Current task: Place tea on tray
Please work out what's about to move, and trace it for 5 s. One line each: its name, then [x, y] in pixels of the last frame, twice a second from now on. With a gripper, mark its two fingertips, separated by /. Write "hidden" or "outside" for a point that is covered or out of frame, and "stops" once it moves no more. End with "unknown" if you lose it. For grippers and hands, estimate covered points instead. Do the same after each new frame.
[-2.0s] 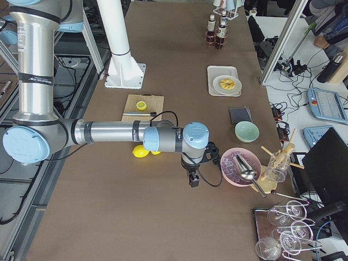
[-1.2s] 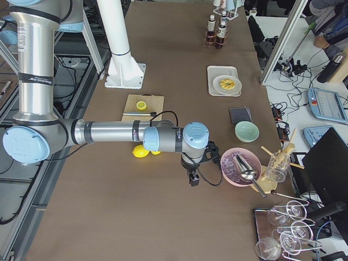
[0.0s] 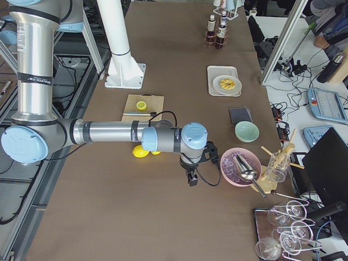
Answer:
robot's left gripper: outside outside outside outside outside outside [204, 0]/[201, 5] [209, 12]/[207, 17] [212, 15]/[210, 20] stops

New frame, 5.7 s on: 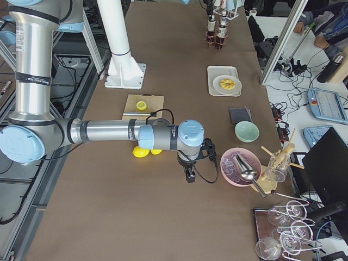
dark tea bottle with white label: [210, 29] [212, 26] [212, 20] [212, 13] [208, 19] [200, 35] [194, 47] [189, 57] [185, 63] stops
robot's left gripper: [212, 17]/[211, 20] [213, 16]/[213, 18] [216, 7]/[215, 9] outside outside/[205, 0] [200, 23]/[199, 25] [192, 40]/[192, 42] [186, 47]/[185, 50] [186, 51]/[185, 54] stops

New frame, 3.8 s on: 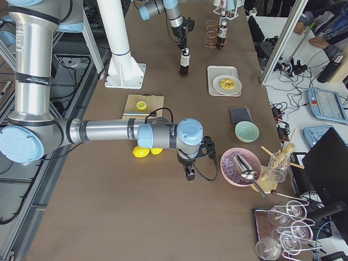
robot's left gripper: [186, 50]/[185, 53] [186, 52]/[185, 55] [185, 53]/[184, 56] [185, 52]/[184, 55] [188, 42]/[185, 49] [197, 22]/[194, 29] [205, 5]/[200, 11] [206, 2]/[201, 8] stops
robot's right gripper: [183, 158]/[188, 176] [183, 157]/[188, 176] [183, 157]/[188, 176] [188, 152]/[194, 170] [198, 122]/[203, 138] [197, 78]/[199, 92] [186, 54]/[189, 65] [183, 48]/[187, 55] [184, 51]/[187, 57] [182, 54]/[185, 59] [183, 55]/[185, 58]

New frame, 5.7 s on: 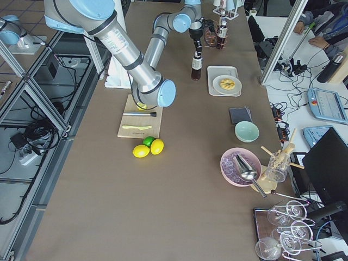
dark tea bottle with white label: [197, 66] [207, 63] [217, 60] [224, 59] stops
robot's right gripper: [196, 53]/[197, 56] [215, 45]/[216, 48] [226, 44]/[227, 47] [226, 47]/[227, 50] [227, 48]/[227, 51] [226, 44]/[228, 51] [225, 50]/[228, 59] [223, 82]/[230, 94] [208, 130]/[216, 147] [194, 162]/[199, 183] [189, 168]/[194, 190]

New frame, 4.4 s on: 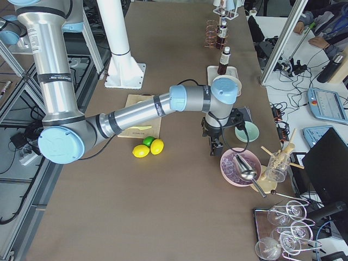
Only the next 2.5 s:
robot's right gripper: [196, 157]/[202, 177] [189, 168]/[194, 189] [186, 168]/[190, 190] [183, 167]/[188, 189] [187, 161]/[193, 181] [186, 160]/[192, 180]

